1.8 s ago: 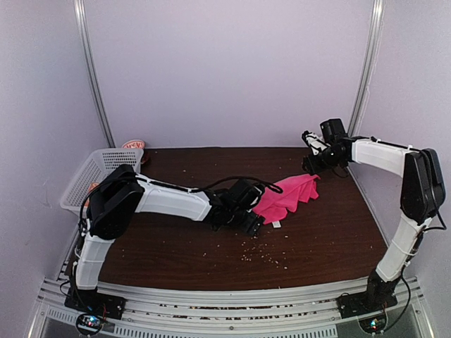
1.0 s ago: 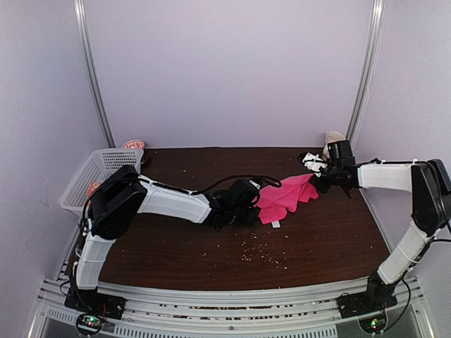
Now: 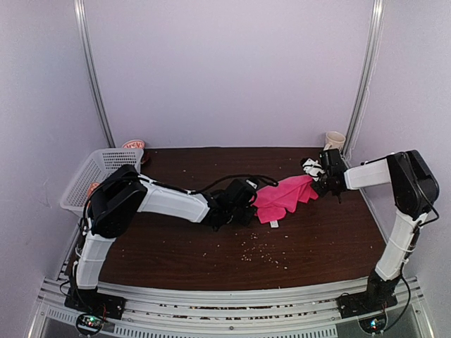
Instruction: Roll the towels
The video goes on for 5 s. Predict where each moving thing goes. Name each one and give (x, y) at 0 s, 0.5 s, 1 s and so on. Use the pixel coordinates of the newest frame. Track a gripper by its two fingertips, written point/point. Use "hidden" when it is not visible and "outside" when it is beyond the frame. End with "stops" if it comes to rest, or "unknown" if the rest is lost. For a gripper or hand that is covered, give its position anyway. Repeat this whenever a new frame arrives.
pink towel: (284, 196) (284, 195) (291, 189) (298, 183) (306, 177) (310, 176) (302, 180) (292, 197) (295, 201) stops
robot's left gripper: (240, 204)/(252, 211) (244, 204)/(244, 205) (243, 180)/(250, 184) (250, 203)/(262, 213) (264, 196)/(275, 206) (271, 206)/(271, 207) (239, 178)/(239, 178) (222, 215)/(231, 232) (232, 224)/(247, 247) (231, 227)/(239, 256) (243, 233)/(244, 255)
robot's right gripper: (318, 181)/(320, 179) (321, 169)/(321, 169) (322, 140)/(323, 140) (328, 116)/(328, 116) (333, 115)/(334, 115) (341, 109)/(341, 109) (345, 102)/(345, 102) (350, 117)/(350, 117) (347, 126)/(347, 126) (344, 130)/(344, 130) (343, 130)/(343, 130)

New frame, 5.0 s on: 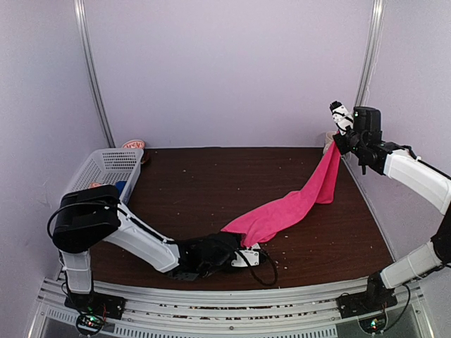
pink towel: (293, 203) (292, 204) (292, 204) (292, 204) (288, 203) (288, 207) (287, 211) stops
robot's left gripper: (244, 234)/(244, 254) (249, 240)/(248, 250) (250, 241)/(250, 248) (252, 242)/(252, 243) (238, 199)/(238, 200) (231, 213)/(231, 213) (219, 236)/(226, 245) (212, 231)/(221, 247) (217, 235)/(220, 253) (217, 240)/(218, 252) (217, 239)/(217, 251)
robot's right gripper: (343, 130)/(343, 130) (342, 131)/(342, 131) (341, 132)/(341, 131) (340, 133)/(340, 133) (341, 134)/(341, 134) (332, 145)/(332, 145) (331, 156)/(331, 155) (330, 158)/(330, 157) (328, 159)/(329, 159) stops

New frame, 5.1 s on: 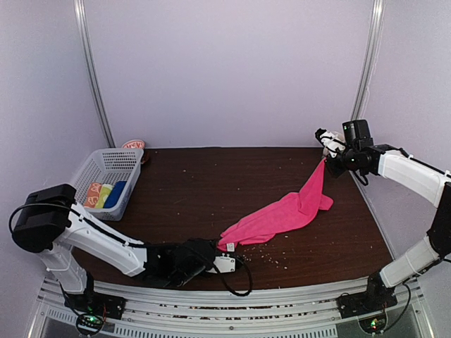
pink towel: (285, 213) (285, 213) (285, 213) (285, 213) (284, 212) (281, 212) (270, 213) (256, 213) (249, 214) (240, 211) (236, 199)
robot's left gripper: (217, 240)/(217, 252) (221, 239)/(221, 250) (221, 241)/(221, 247) (223, 242)/(222, 244) (223, 225)/(223, 226) (217, 223)/(217, 223) (215, 207)/(215, 207) (203, 199)/(204, 199) (184, 200)/(185, 200) (167, 188)/(167, 188) (156, 160)/(157, 160)
robot's right gripper: (327, 161)/(327, 161) (327, 161)/(327, 161) (327, 162)/(327, 161) (326, 162)/(326, 162) (326, 162)/(326, 162) (326, 162)/(326, 162) (326, 164)/(326, 164) (339, 150)/(339, 150) (350, 158)/(351, 158) (347, 173)/(347, 173) (351, 159)/(351, 159)

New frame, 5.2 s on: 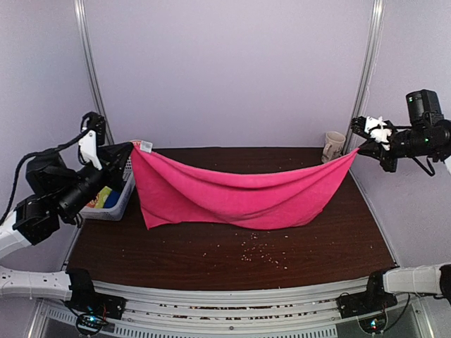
pink towel: (237, 195) (241, 206) (246, 208) (248, 196) (246, 191) (244, 195) (244, 197) (244, 201) (245, 204) stops
robot's left gripper: (132, 145)/(132, 145) (144, 143)/(144, 144) (184, 170)/(184, 170) (180, 158)/(180, 158) (174, 153)/(175, 153) (172, 164)/(172, 164) (167, 163)/(168, 163) (167, 173)/(168, 173) (171, 193)/(171, 194) (167, 199)/(168, 199) (167, 207)/(167, 208)
robot's right gripper: (358, 151)/(358, 150) (349, 142)/(349, 142) (322, 168)/(322, 168) (320, 154)/(320, 154) (314, 160)/(314, 160) (316, 166)/(316, 165) (322, 167)/(322, 167) (331, 181)/(331, 181) (331, 197)/(331, 196) (330, 198)/(330, 197) (330, 201)/(330, 201)

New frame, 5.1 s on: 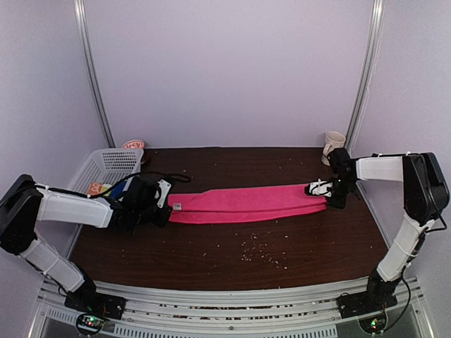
robot's left gripper: (167, 208)/(167, 208) (168, 212)/(169, 213) (159, 207)/(167, 212) (159, 190)/(170, 194) (164, 190)/(178, 194) (162, 192)/(176, 197) (160, 188)/(173, 194) (152, 181)/(174, 188) (161, 188)/(177, 190) (165, 197)/(173, 197) (171, 197)/(174, 196)
robot's right gripper: (330, 202)/(330, 202) (329, 206)/(329, 205) (333, 209)/(334, 199) (322, 184)/(329, 173) (317, 204)/(324, 194) (318, 206)/(325, 197) (321, 206)/(327, 195) (322, 207)/(328, 197) (317, 207)/(323, 197) (315, 210)/(320, 201) (314, 210)/(320, 201)

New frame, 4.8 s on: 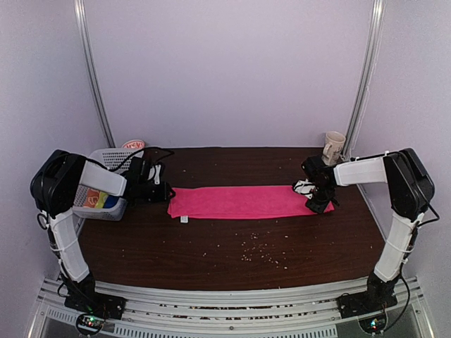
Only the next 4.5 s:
robot's left gripper: (170, 195)/(175, 194) (169, 196)/(174, 195) (169, 194)/(172, 193) (172, 193)/(173, 193) (170, 185)/(171, 185) (161, 188)/(173, 187) (167, 195)/(182, 199) (166, 208)/(176, 211) (170, 207)/(178, 208) (170, 210)/(177, 211)

